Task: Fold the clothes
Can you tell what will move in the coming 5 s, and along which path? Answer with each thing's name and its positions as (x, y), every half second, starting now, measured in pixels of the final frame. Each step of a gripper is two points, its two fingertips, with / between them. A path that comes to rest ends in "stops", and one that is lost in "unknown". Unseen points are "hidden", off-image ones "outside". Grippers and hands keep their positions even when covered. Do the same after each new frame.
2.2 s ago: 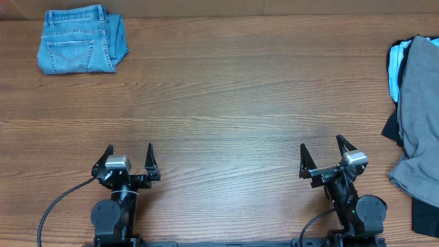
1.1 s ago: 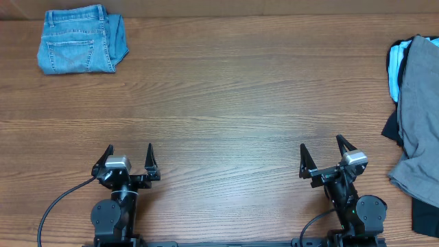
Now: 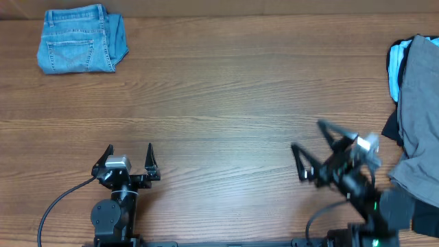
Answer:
robot's right gripper: (294, 143)/(320, 120) (340, 37)/(372, 46) (392, 49)/(429, 58) (398, 69)/(433, 73) (406, 78)/(437, 83) (397, 73)/(427, 79) (405, 77)/(431, 83) (400, 76)/(429, 83) (406, 81)/(424, 85) (407, 81)/(425, 86) (412, 80)/(421, 83)

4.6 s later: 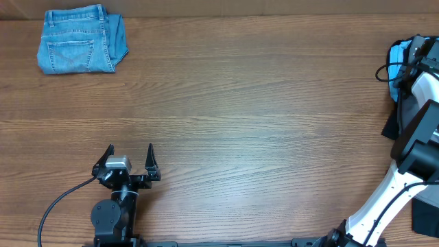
robot's right gripper: (407, 81)/(425, 86) (409, 78)/(423, 82) (411, 78)/(412, 78) (415, 76)/(415, 76) (438, 60)/outside (431, 60)/(434, 62) (423, 60)/(433, 64) (406, 69)/(420, 76) (390, 63)/(414, 71) (394, 73)/(416, 80) (396, 76)/(414, 82)

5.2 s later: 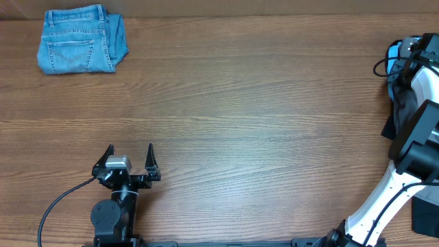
grey shorts: (427, 124) (427, 124) (427, 124) (428, 120) (426, 118) (424, 116) (395, 112) (325, 103) (255, 95) (241, 99) (227, 103)
robot's right gripper: (397, 77)/(412, 82) (406, 81)/(407, 81) (405, 79)/(406, 80) (415, 70)/(415, 70) (429, 58)/(429, 58) (435, 52)/(435, 52) (411, 36)/(411, 36) (284, 15)/(285, 15) (183, 81)/(188, 80) (195, 69)/(226, 66) (253, 113)/(268, 116)

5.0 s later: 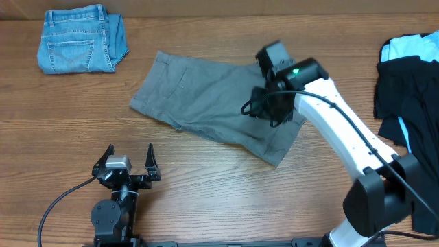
grey shorts: (227, 103) (227, 103) (230, 107) (251, 118) (251, 118) (251, 118) (251, 118) (251, 118) (251, 118) (241, 120) (228, 122)
robot's left gripper: (114, 146)/(150, 144) (114, 146)/(150, 144) (114, 146)/(150, 144) (114, 146)/(150, 144) (114, 146)/(150, 144) (134, 136)/(167, 147) (145, 115)/(176, 122) (171, 117)/(199, 115) (194, 111)/(194, 111) (190, 115)/(190, 115) (169, 121)/(169, 121)
robot's right gripper: (253, 113)/(268, 116) (272, 141)/(272, 141) (281, 154)/(281, 154) (321, 150)/(321, 150) (287, 97)/(318, 116) (272, 97)/(304, 113) stops

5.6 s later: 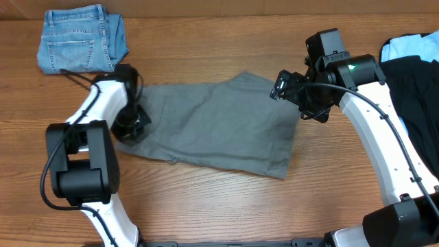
grey shorts: (213, 125) (211, 125) (208, 125) (207, 126) (207, 130) stops
robot's left gripper: (133, 138)/(133, 138) (121, 145)/(121, 145) (135, 122)/(156, 111) (160, 132)/(161, 132) (154, 142)/(154, 142) (152, 149)/(152, 149) (125, 132)/(153, 118) (116, 130)/(148, 117) (116, 130)/(148, 116) (116, 130)/(148, 116) (121, 128)/(151, 111)
robot's right gripper: (272, 96)/(303, 111) (270, 88)/(301, 103) (277, 124)/(277, 124) (268, 151)/(268, 151) (275, 156)/(275, 156) (299, 137)/(299, 137) (292, 102)/(318, 120) stops

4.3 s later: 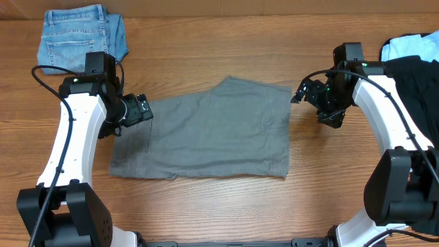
grey shorts: (206, 132) (206, 132) (206, 132) (206, 132) (206, 132) (206, 133) (194, 134) (194, 134) (207, 134) (219, 134) (223, 134)
robot's left gripper: (116, 130)/(148, 116) (116, 130)/(148, 116) (126, 128)/(155, 110) (95, 130)/(126, 114) (113, 140)/(138, 126) (125, 144)/(131, 140) (113, 143)/(114, 143) (135, 120)/(135, 120) (206, 121)/(207, 121) (225, 127)/(225, 127) (212, 130)/(246, 132)
robot's right gripper: (292, 102)/(319, 120) (292, 102)/(318, 120) (292, 100)/(318, 117) (291, 105)/(318, 123) (291, 108)/(318, 123) (291, 109)/(319, 124) (275, 114)/(303, 124) (256, 127)/(282, 135) (251, 133)/(277, 142) (254, 134)/(281, 143) (277, 131)/(304, 147)

